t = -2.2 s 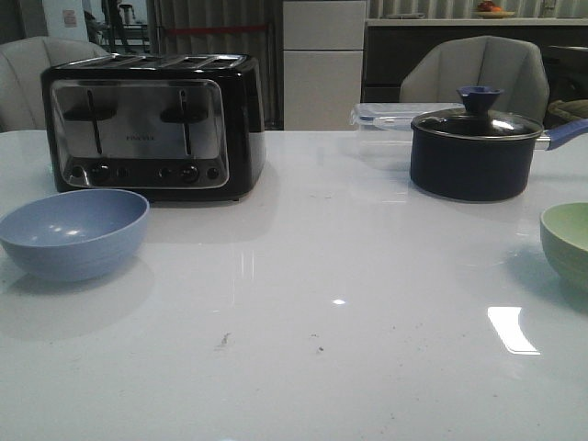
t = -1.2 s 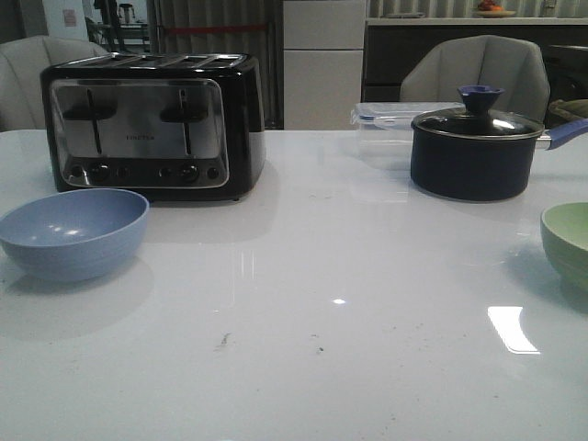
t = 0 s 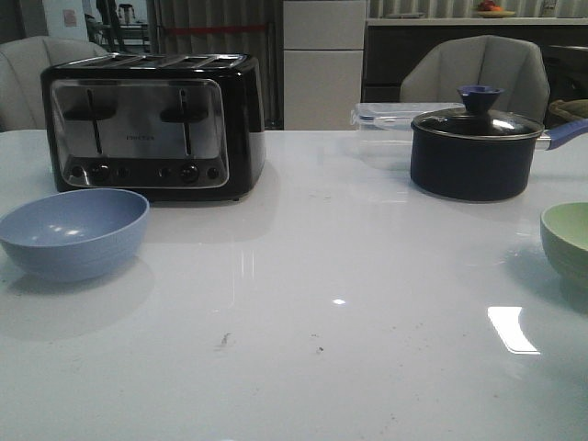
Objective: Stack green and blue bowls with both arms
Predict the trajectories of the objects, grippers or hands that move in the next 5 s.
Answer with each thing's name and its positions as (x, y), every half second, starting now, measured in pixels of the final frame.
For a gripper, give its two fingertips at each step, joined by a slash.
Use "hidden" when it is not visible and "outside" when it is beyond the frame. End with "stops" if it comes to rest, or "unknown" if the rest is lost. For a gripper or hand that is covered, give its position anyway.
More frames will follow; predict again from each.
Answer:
green bowl: (586, 248) (586, 248) (586, 248) (586, 248) (586, 248) (586, 244) (504, 244) (381, 251) (331, 269) (311, 276) (311, 276)
robot's right gripper: outside outside outside outside outside outside outside (410, 254)/(429, 251) (364, 265)/(386, 263) (366, 140)/(410, 137) (581, 116)/outside

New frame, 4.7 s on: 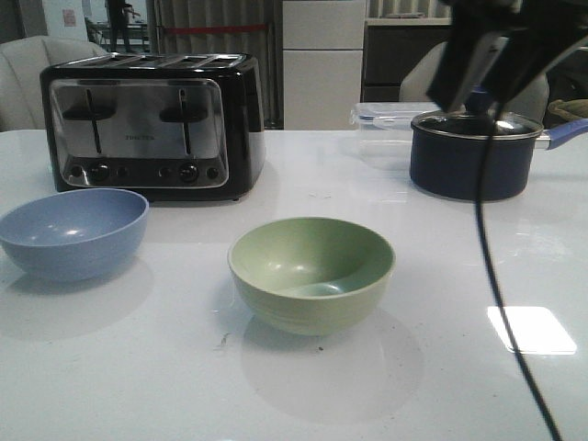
blue bowl: (73, 235) (73, 235) (73, 235) (73, 235) (73, 235) (73, 235) (72, 236) (75, 224) (130, 153) (281, 116) (312, 212)
robot's left gripper: outside outside outside outside outside outside outside/(29, 239) outside/(14, 241) (63, 124)/(77, 124) (213, 100)/(226, 99) (248, 205)/(259, 207)
robot's right gripper: (440, 108)/(488, 100) outside outside outside stops

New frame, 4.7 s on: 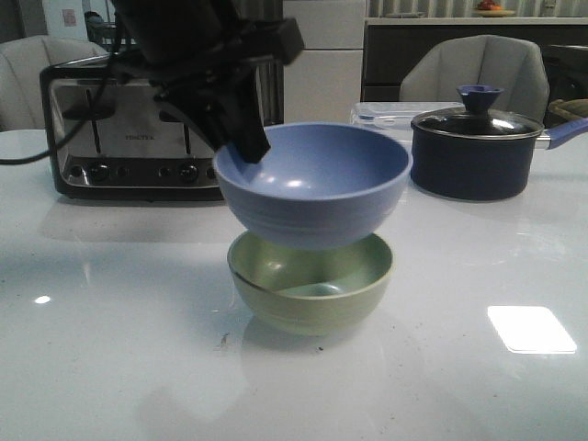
blue bowl: (312, 186) (312, 234) (311, 249) stops
robot's left gripper: (241, 166)/(254, 166) (253, 217)/(265, 219) (245, 229)/(272, 234) (219, 137)/(259, 143) (34, 41)/(80, 46) outside outside outside outside outside outside

